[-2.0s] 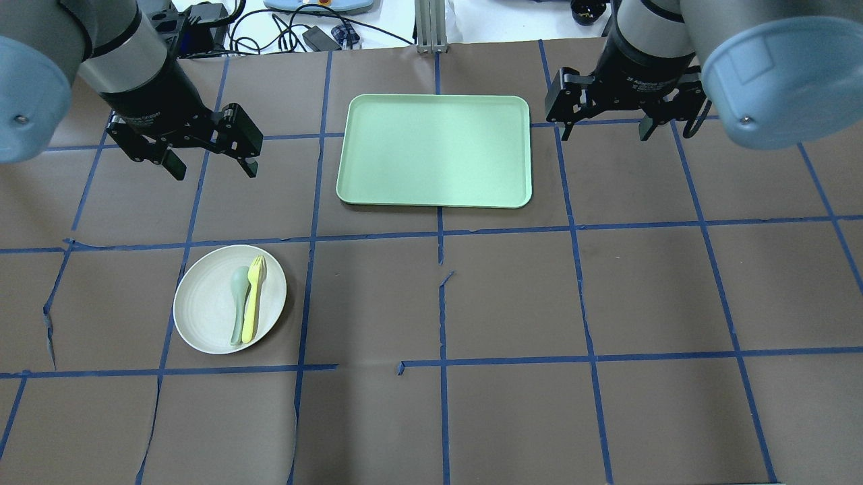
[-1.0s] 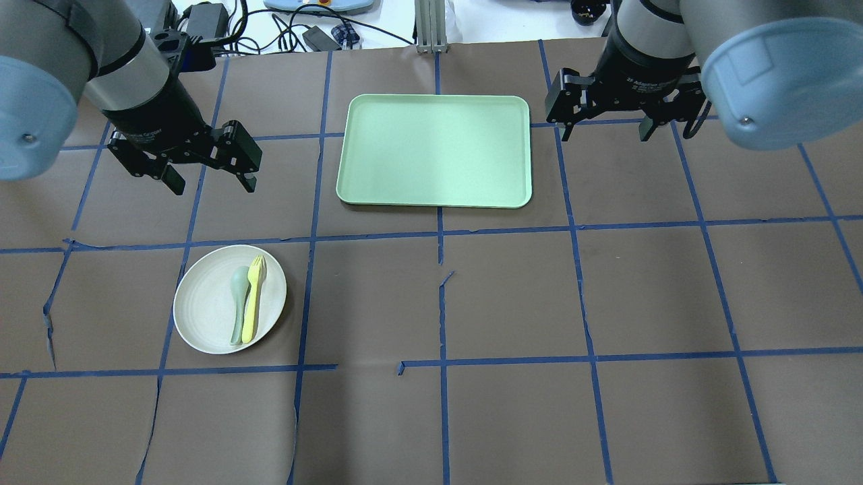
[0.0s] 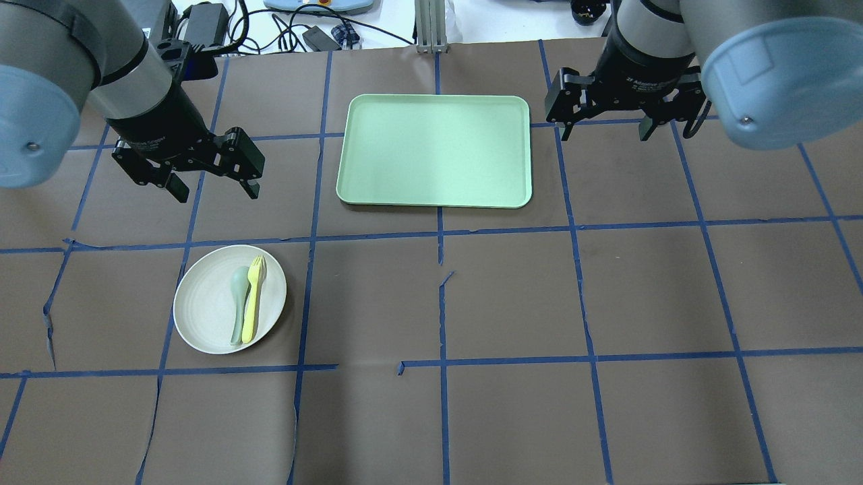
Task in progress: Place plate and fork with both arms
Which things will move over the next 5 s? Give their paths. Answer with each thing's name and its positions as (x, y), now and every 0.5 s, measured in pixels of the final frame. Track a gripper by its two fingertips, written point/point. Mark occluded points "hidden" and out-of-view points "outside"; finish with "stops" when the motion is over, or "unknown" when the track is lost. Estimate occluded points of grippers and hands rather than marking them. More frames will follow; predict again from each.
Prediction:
white round plate: (229, 299) (229, 299) (229, 299) (229, 299) (229, 299) (229, 299) (233, 298) (239, 297) (239, 290) (233, 248) (248, 202)
yellow plastic fork: (252, 299) (252, 299) (252, 299) (252, 299) (252, 299) (252, 299) (255, 299) (261, 298) (259, 291) (254, 247) (271, 204)
pale green spoon: (239, 303) (239, 303) (239, 303) (239, 303) (239, 303) (239, 303) (242, 303) (247, 302) (245, 295) (241, 253) (256, 208)
robot's left gripper: (189, 197)/(254, 193) (179, 197)/(244, 192) (109, 221)/(168, 212) (110, 267)/(160, 258) (133, 293)/(177, 286) (156, 304)/(192, 295) (173, 311)/(200, 302) (190, 310)/(203, 305) (193, 301)/(196, 300) (184, 262)/(186, 261) (190, 219)/(193, 218)

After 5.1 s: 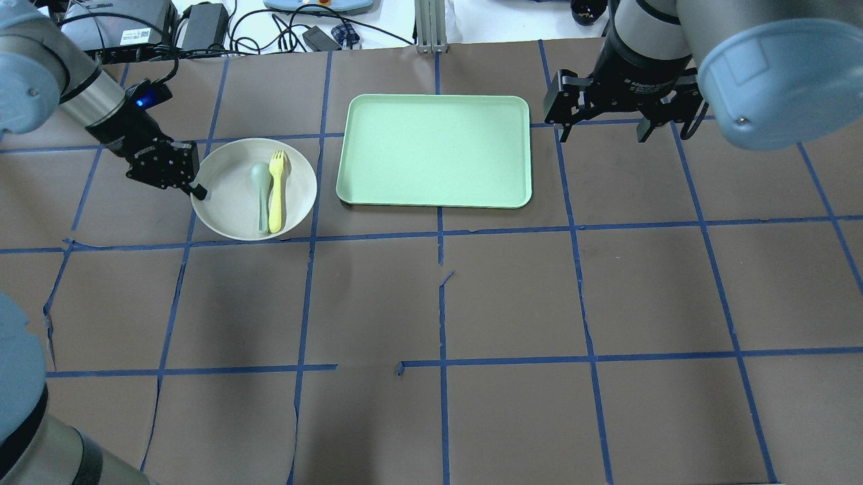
white round plate: (254, 189) (317, 160) (380, 131) (416, 132) (429, 141) (439, 150) stops
yellow plastic fork: (276, 191) (337, 164) (398, 137) (431, 138) (444, 148) (454, 156) stops
pale green spoon: (262, 195) (323, 168) (384, 140) (418, 141) (430, 151) (440, 160) stops
robot's left gripper: (203, 195)/(205, 194) (277, 137)/(279, 136) (339, 124)/(341, 124) (370, 135)/(372, 134) (386, 145)/(388, 144) (393, 152)/(395, 151) (386, 148)/(400, 145) (343, 132)/(382, 125) (275, 120)/(322, 110) (223, 128)/(279, 120) (189, 138)/(251, 132)

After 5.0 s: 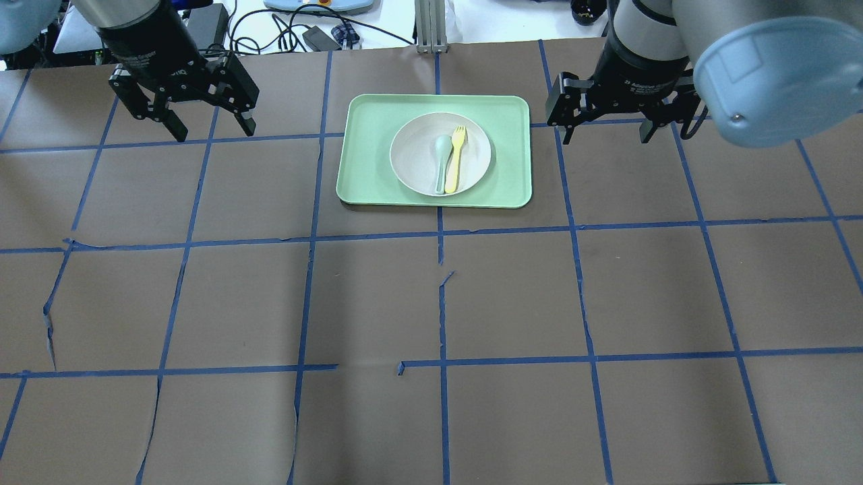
robot's left gripper: (189, 138)/(251, 132) (174, 153)/(240, 150) (175, 159)/(241, 156) (178, 170)/(244, 168) (182, 173)/(247, 170) (184, 174)/(248, 171) (184, 181)/(248, 179) (187, 187)/(250, 184) (189, 191)/(252, 189) stops
robot's right gripper: (568, 137)/(640, 137) (569, 138)/(641, 137) (571, 120)/(642, 116) (525, 84)/(584, 82) (474, 114)/(520, 113) (450, 141)/(485, 142) (452, 152)/(481, 155) (450, 159)/(475, 162) (451, 163)/(474, 165) stops

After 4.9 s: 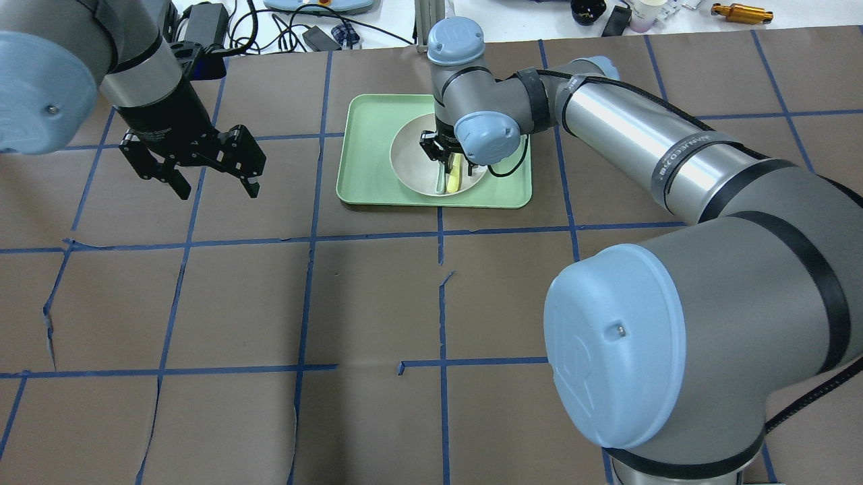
yellow plastic fork: (456, 159) (456, 159) (456, 159) (457, 156) (470, 152) (491, 149) (508, 152) (511, 166) stops
robot's right gripper: (451, 167)/(472, 170) (450, 168)/(468, 170) (452, 169)/(465, 171) (454, 170)/(464, 171) (459, 153)/(469, 154) (499, 141)/(509, 143) (502, 165)/(511, 166) (501, 170)/(520, 172) (514, 139)/(567, 143) (551, 125)/(618, 122) (564, 124)/(636, 119)

